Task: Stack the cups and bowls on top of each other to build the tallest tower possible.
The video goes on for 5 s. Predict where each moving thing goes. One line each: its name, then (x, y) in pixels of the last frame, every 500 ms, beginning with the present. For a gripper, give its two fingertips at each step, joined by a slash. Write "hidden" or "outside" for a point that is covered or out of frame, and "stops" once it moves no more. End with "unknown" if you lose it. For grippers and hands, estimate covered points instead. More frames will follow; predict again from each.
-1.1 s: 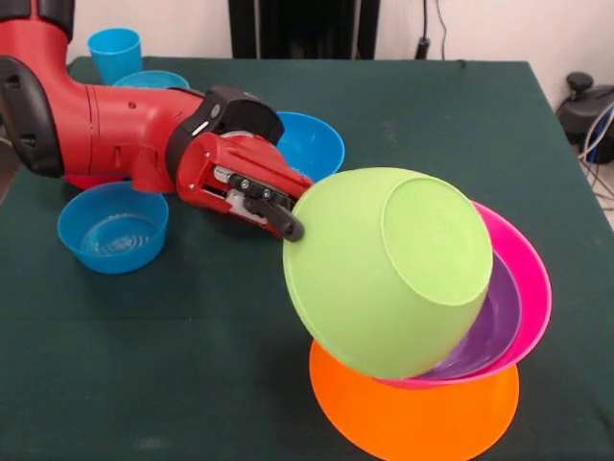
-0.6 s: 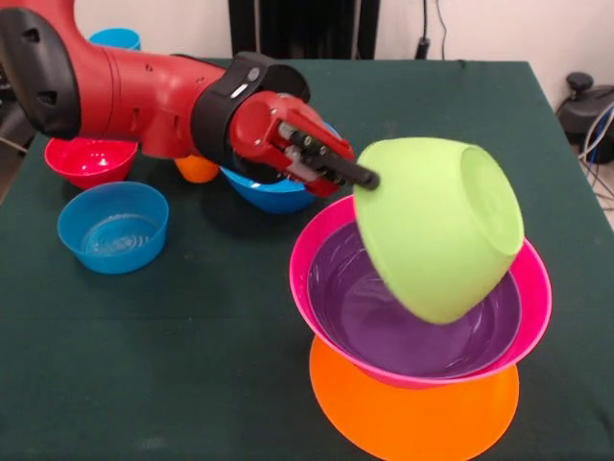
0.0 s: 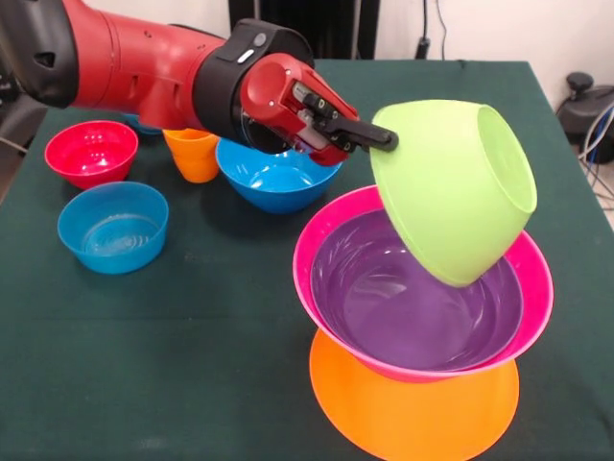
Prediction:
green bowl: (453, 188) (440, 187) (437, 181) (416, 182) (397, 191) (382, 206) (380, 215) (373, 235) (365, 243) (354, 248) (338, 255)
robot gripper: (392, 141)/(383, 148) (378, 137)/(370, 144) (371, 127)/(362, 135) (342, 125)/(335, 134) (317, 133)/(311, 141) (298, 146)/(293, 155) (291, 156)/(287, 166) (282, 175)/(280, 184) (273, 182)/(271, 190) (262, 185)/(260, 193) (245, 189)/(244, 197)

